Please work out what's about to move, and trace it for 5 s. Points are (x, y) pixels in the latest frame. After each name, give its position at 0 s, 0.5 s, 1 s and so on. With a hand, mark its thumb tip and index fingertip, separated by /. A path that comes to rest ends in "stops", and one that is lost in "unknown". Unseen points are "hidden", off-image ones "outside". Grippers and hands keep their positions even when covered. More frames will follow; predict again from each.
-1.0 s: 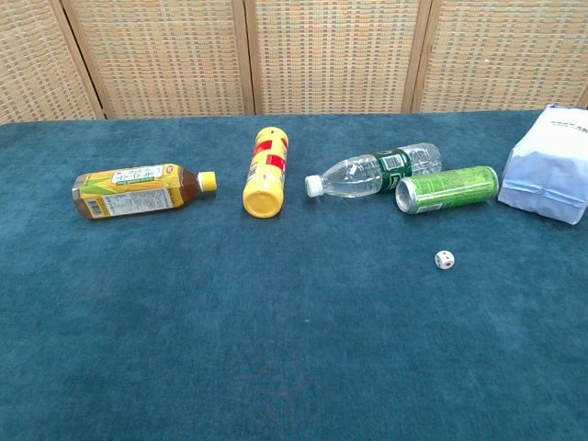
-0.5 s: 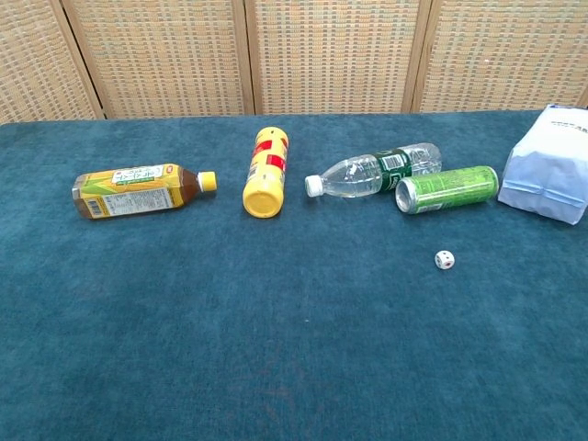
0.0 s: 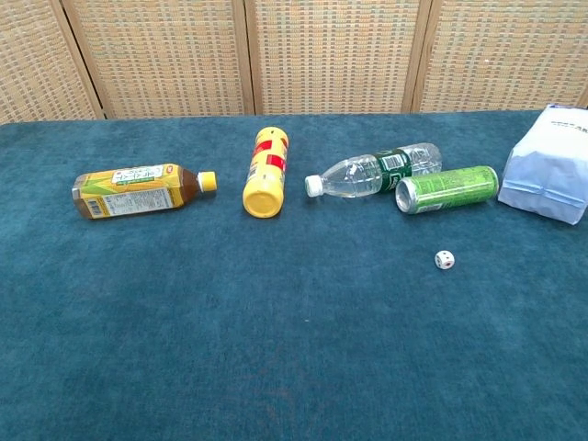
five-fingered robot hand: outside outside outside (511, 238)/(488, 208) (490, 251)/(468, 223) (464, 262)/(445, 236) (454, 269)/(436, 244) (448, 273)/(433, 251) (449, 270)/(436, 251) (450, 268)/(440, 252) (449, 262)/(440, 246)

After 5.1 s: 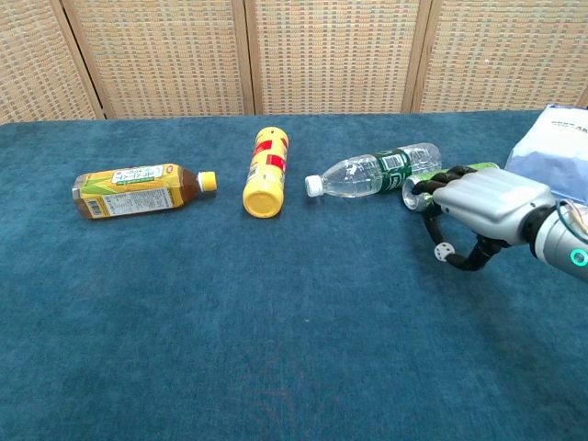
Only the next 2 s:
white die: (445, 252) (455, 172) (479, 118) (429, 210) (416, 221)
five-fingered robot hand: (449, 258)/(439, 243) (458, 179)/(449, 164) (483, 126)/(474, 107) (492, 143)/(474, 120) (503, 155)/(484, 132)

